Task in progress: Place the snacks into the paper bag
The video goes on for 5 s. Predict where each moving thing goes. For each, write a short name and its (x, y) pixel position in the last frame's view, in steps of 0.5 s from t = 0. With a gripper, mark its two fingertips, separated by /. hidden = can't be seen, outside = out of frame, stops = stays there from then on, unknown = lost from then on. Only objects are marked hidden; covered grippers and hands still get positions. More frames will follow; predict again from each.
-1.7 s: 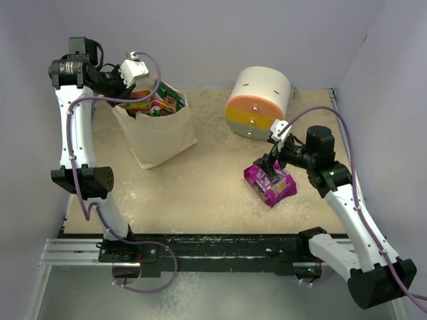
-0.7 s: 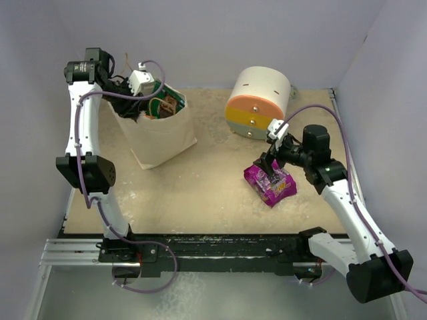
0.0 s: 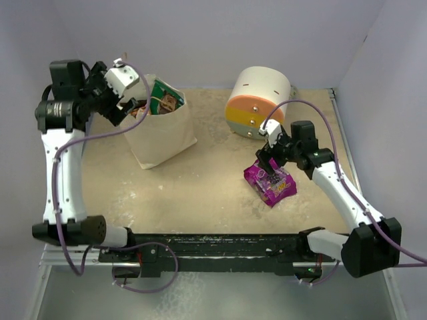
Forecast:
purple snack pouch: (270, 181) (270, 181) (270, 181) (270, 181) (268, 175) (254, 157) (221, 143) (214, 146) (206, 149) (192, 148) (151, 123)
robot's left gripper: (110, 87)/(130, 109) (118, 124)/(141, 142) (136, 153)/(154, 170) (137, 154)/(155, 171) (141, 153)/(158, 171) (149, 147)/(163, 165) (165, 130)/(174, 150) (189, 132)/(194, 144) (193, 138)/(194, 140) (181, 143)/(181, 143) (136, 120)/(136, 120)
robot's right gripper: (259, 164)/(272, 147) (275, 171)/(290, 157) (276, 178)/(287, 169) (273, 179)/(278, 174) (273, 172)/(273, 172) (263, 152)/(263, 152) (228, 138)/(228, 137) (216, 138)/(216, 138) (216, 137)/(216, 137) (221, 147)/(226, 124) (237, 158)/(244, 137)

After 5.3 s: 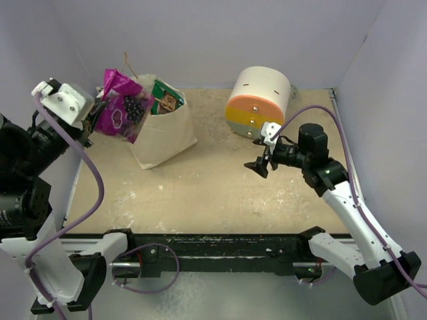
purple snack pouch: (124, 106) (127, 88) (131, 70) (135, 82) (137, 98) (141, 110) (146, 116) (150, 117) (151, 119) stops
robot's left gripper: (107, 96)/(107, 96) (105, 64)/(105, 64) (121, 56)/(121, 56) (131, 73)/(131, 73) (136, 85)/(136, 85) (140, 108)/(140, 108) (149, 116)/(149, 116) (153, 115)/(154, 117) (147, 110)/(153, 121) (124, 84)/(143, 105) (104, 108)/(131, 120)
robot's right gripper: (244, 163)/(253, 142) (246, 163)/(254, 142) (247, 164)/(256, 144) (247, 164)/(256, 144) (247, 164)/(256, 144) (248, 164)/(256, 144) (248, 163)/(257, 144) (248, 163)/(257, 143) (248, 162)/(257, 142) (248, 162)/(258, 142) (256, 151)/(273, 134)

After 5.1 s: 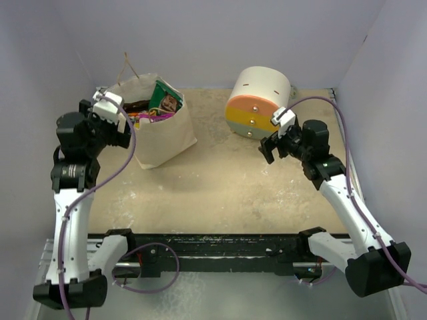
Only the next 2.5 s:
robot's left gripper: (102, 114)/(130, 125) (93, 127)/(124, 134) (91, 135)/(122, 140) (97, 142)/(126, 148) stops
robot's right gripper: (260, 147)/(279, 131) (290, 134)/(319, 126) (297, 137)/(328, 130) (294, 141)/(323, 132) stops

